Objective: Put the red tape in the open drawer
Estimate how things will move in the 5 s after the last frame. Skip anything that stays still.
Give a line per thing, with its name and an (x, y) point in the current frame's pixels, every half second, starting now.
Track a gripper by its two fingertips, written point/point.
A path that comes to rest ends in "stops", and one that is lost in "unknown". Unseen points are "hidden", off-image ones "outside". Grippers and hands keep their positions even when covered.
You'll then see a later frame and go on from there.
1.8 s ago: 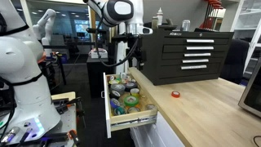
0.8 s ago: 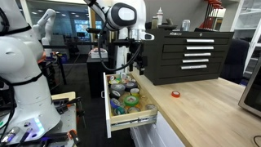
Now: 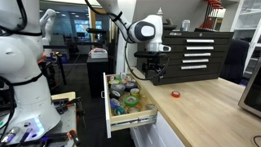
gripper: (160, 82)/(148, 79) (164, 82)/(151, 80) (164, 82)/(151, 80) (171, 82)/(157, 81) (177, 88)/(162, 87) (176, 87)/(162, 86) (176, 90)/(163, 89) (176, 93)/(163, 92) (175, 93)/(168, 93) (174, 94)/(171, 94) (173, 92)/(171, 92)

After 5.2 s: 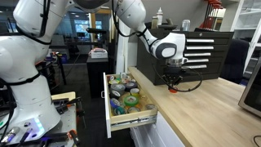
red tape roll: (173, 90) (167, 86) (156, 84) (145, 84) (140, 90) (135, 93) (132, 99) (129, 104) (132, 107) (137, 107) (138, 108)
gripper: (172, 90)/(170, 89) (166, 85)/(164, 85) (155, 83)/(152, 83) (144, 84)/(142, 83) (138, 89)/(136, 89) (134, 92)/(132, 91) (131, 96)/(129, 95) (127, 103)/(125, 102) (131, 104)/(129, 103) (137, 105)/(135, 105) (136, 105)/(134, 104)

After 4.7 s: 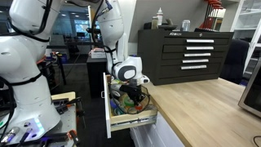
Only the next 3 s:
red tape roll: (139, 107) (137, 108) (136, 109) (134, 111) stops
gripper: (138, 105)/(136, 105) (136, 105)/(134, 104) (135, 107)/(133, 106) (133, 110)/(130, 109) (137, 109)/(129, 106) (138, 105)/(128, 101) (141, 95)/(131, 91)

